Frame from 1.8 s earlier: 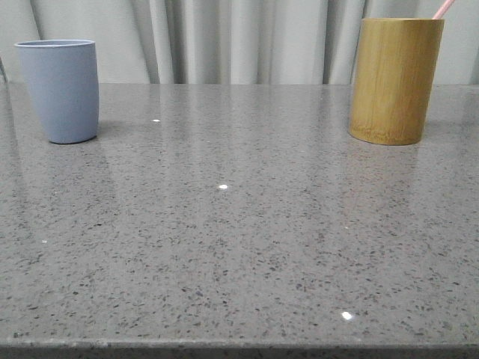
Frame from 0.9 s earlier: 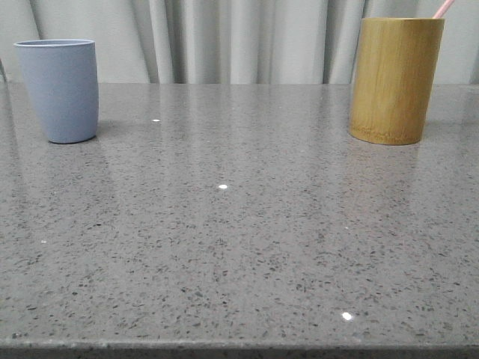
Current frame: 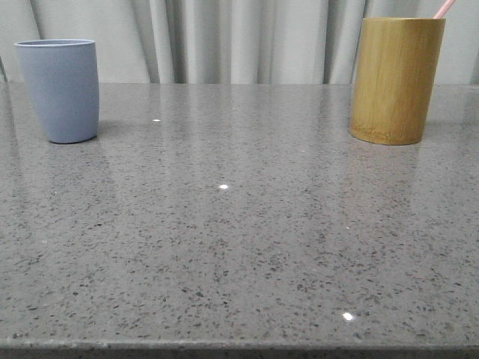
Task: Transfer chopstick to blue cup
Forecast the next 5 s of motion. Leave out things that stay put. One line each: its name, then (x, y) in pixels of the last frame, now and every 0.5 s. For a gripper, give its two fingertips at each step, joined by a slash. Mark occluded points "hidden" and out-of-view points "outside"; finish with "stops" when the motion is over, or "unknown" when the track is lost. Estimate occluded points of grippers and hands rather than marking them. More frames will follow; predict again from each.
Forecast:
blue cup: (62, 90) (62, 90) (62, 90) (62, 90) (62, 90) (66, 87) (84, 71) (173, 50) (250, 71) (265, 94) (264, 96)
black gripper: outside outside outside outside outside (52, 48)/(62, 45) (50, 37)/(64, 31) outside (234, 55)/(249, 51) (233, 55)/(251, 49) (226, 46)/(259, 41)

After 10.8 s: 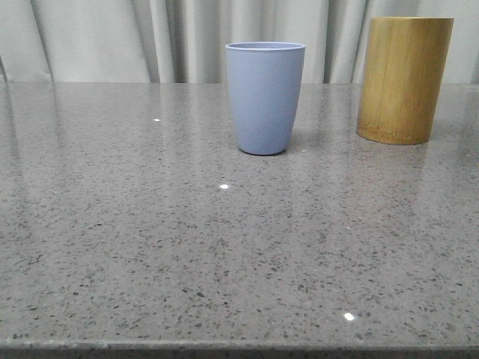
pink chopstick: hidden (290, 19) (295, 34) (299, 44) stops

